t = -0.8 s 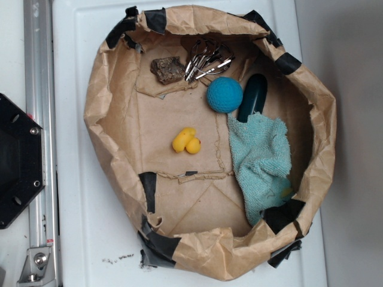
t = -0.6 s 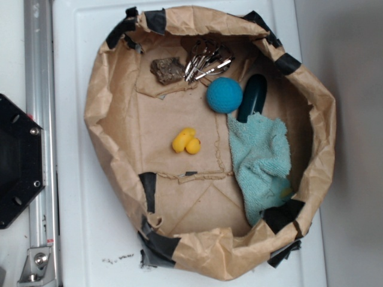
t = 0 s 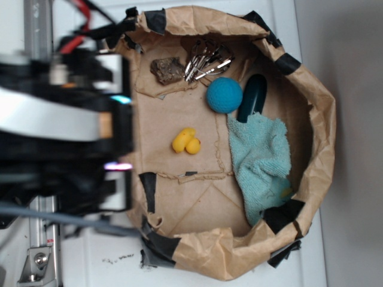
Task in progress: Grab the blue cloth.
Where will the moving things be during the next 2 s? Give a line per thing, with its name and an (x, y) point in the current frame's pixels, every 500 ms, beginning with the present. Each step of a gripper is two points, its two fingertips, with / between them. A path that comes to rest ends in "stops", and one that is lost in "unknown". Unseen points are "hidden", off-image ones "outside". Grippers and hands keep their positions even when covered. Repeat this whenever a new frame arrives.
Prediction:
black robot gripper: (122, 99)/(121, 167) (235, 102)/(228, 165) (256, 122)/(236, 176) (246, 133)/(229, 190) (253, 139)/(243, 189)

